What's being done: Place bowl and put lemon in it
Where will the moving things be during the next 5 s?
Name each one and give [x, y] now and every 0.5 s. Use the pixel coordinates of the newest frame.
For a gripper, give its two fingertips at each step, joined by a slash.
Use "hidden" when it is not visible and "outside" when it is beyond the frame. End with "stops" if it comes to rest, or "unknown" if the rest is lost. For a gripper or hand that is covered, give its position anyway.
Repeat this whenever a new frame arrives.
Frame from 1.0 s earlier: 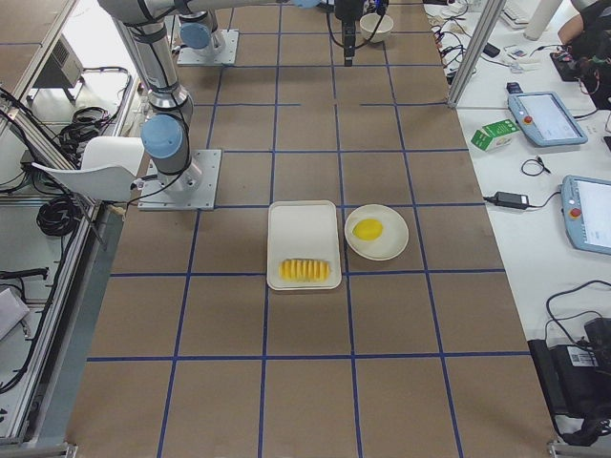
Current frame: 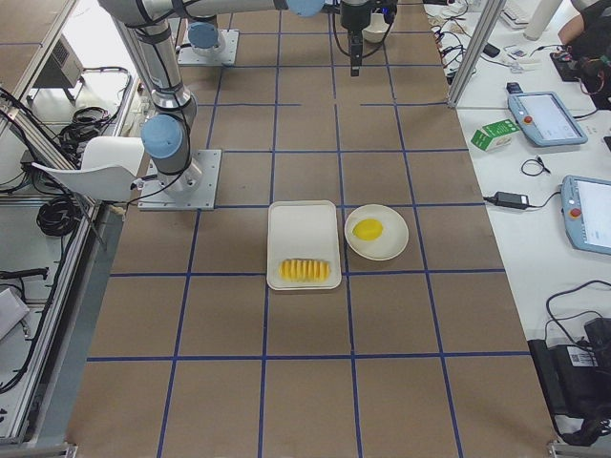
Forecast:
white bowl: [376, 28] [376, 28] [376, 28] [376, 28] [376, 28] [373, 29] [372, 37] [371, 47] [365, 66] [355, 86] [348, 94]
yellow lemon: [368, 229] [368, 229] [368, 229] [368, 229] [368, 229] [368, 229] [359, 205] [346, 171] [338, 137] [334, 101] [329, 60]
left gripper: [355, 76]/[354, 67] [364, 124]/[363, 112] [372, 171]/[373, 157] [379, 214]/[379, 197] [380, 238]/[375, 220] [375, 237]/[372, 223] [365, 213]/[363, 199] [353, 180]/[351, 166] [345, 146]/[343, 132] [339, 108]/[338, 95] [331, 68]/[332, 55]
right gripper: outside outside outside [373, 26]/[373, 18] [371, 27]/[372, 19] [371, 24]/[372, 19] [370, 29]/[370, 26] [369, 38]/[369, 35] [363, 57]/[363, 53] [354, 76]/[355, 72] [347, 82]/[348, 76]

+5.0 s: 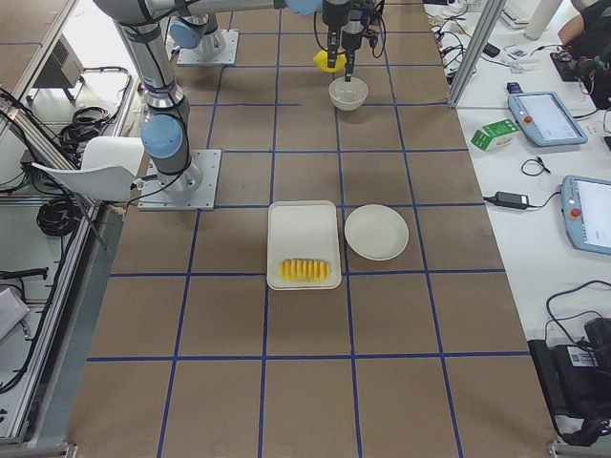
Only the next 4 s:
yellow lemon: [329, 60] [334, 62] [339, 63] [342, 69] [343, 78] [344, 87] [346, 91] stops
left gripper: [331, 68]/[332, 55] [336, 69]/[337, 57] [340, 70]/[341, 58] [343, 75]/[344, 64] [345, 84]/[345, 73] [346, 93]/[346, 82] [345, 86]/[345, 75] [343, 72]/[343, 61] [341, 62]/[341, 51]
right gripper: [347, 82]/[348, 76] [348, 68]/[348, 61] [348, 53]/[348, 47] [348, 46]/[348, 39] stops

